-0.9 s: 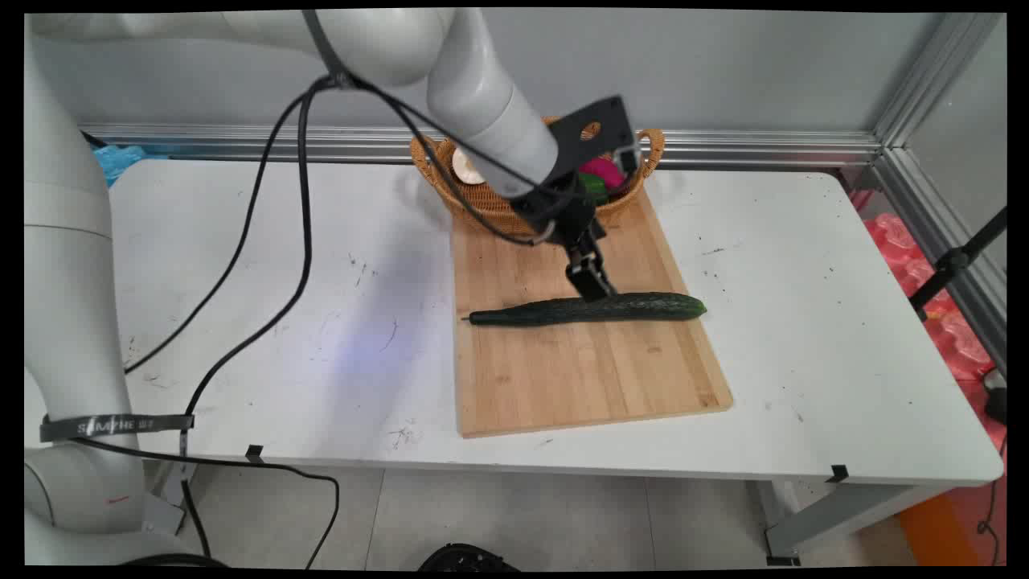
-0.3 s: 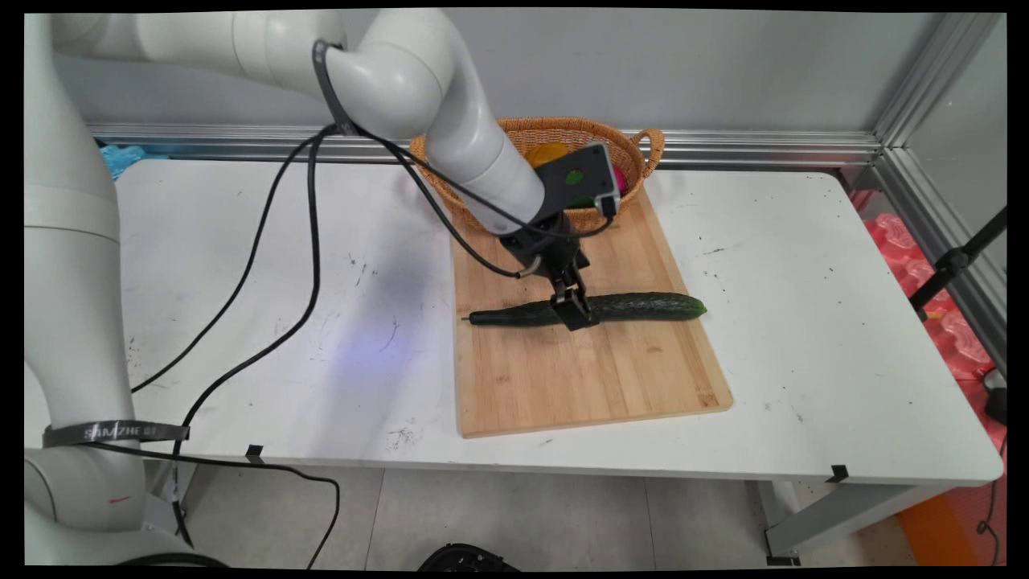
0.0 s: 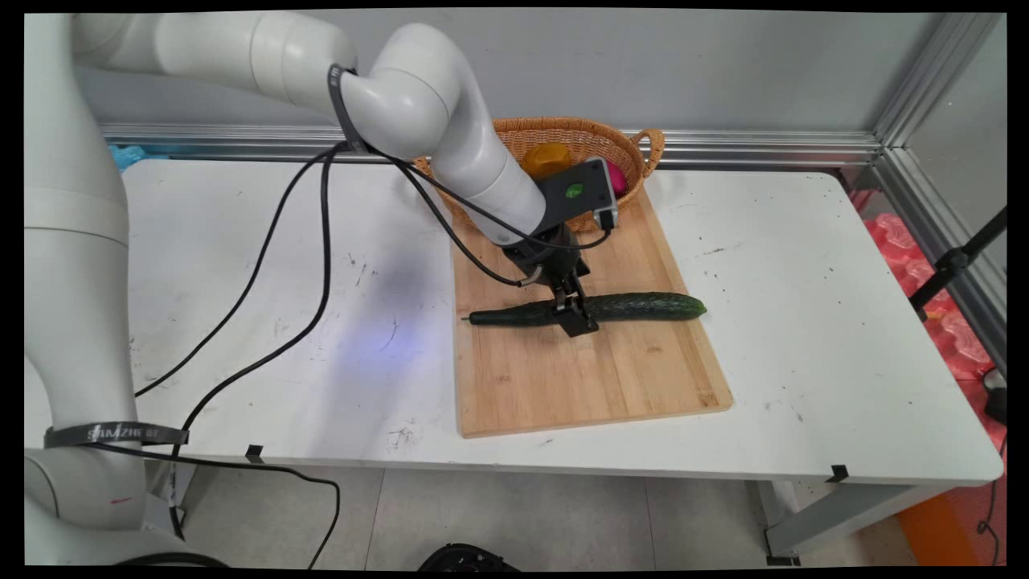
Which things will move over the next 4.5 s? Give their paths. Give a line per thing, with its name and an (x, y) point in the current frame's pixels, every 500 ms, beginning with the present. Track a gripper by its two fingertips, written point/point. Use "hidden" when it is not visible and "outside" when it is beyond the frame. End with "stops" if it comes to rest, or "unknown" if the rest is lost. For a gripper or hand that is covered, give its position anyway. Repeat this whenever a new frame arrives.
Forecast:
long green cucumber: (588, 309) (589, 309) (593, 310) (607, 295) (619, 256) (618, 190) (593, 138) (574, 129) (567, 151) (563, 167)
robot gripper: (585, 333)/(577, 291) (591, 334)/(583, 295) (600, 322)/(595, 301) (612, 305)/(608, 286) (623, 265)/(619, 247) (623, 199)/(618, 182) (598, 145)/(592, 130) (578, 136)/(571, 123) (575, 147)/(562, 130) (574, 156)/(556, 135)

